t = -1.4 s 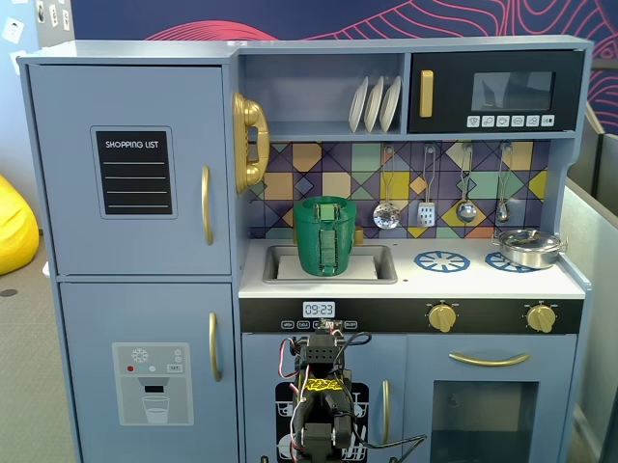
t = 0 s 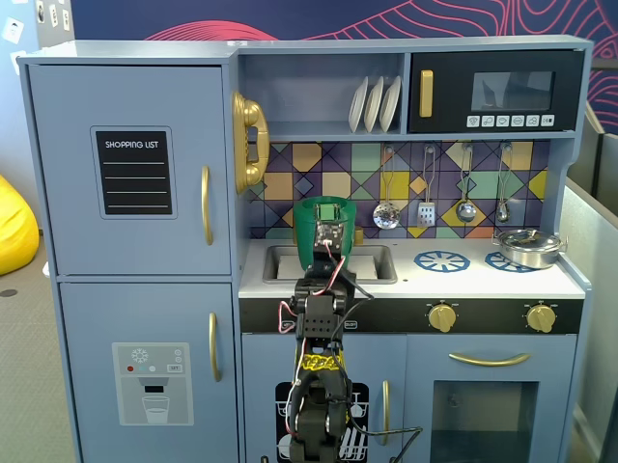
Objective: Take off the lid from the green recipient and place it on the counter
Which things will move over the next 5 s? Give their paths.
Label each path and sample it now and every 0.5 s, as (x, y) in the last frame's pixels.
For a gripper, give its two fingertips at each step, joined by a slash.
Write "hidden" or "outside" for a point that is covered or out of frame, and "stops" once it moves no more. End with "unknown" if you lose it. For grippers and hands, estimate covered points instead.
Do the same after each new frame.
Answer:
green lid: (324, 208) (324, 208) (324, 208) (324, 208) (324, 208) (324, 208) (326, 203) (346, 191) (403, 201) (424, 223) (446, 245)
robot gripper: (323, 257)/(331, 257) (300, 235)/(337, 237) (289, 219)/(341, 222) (295, 212)/(344, 214) (299, 208)/(343, 211) (309, 208)/(340, 210) (318, 205)/(340, 205) (335, 195)/(357, 195) (387, 202)/(409, 204) (407, 222)/(429, 224) (428, 242)/(449, 245)

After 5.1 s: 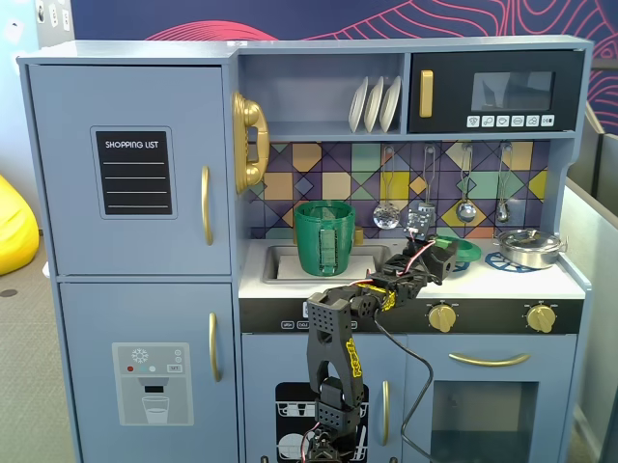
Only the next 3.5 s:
green lid: (450, 250) (449, 254) (447, 259) stops
robot gripper: (432, 246)/(453, 249) (422, 248)/(451, 253) (412, 250)/(450, 258) (402, 252)/(448, 262) (370, 246)/(414, 255) (350, 274)/(382, 279) (334, 309)/(351, 312) (324, 331)/(332, 331)

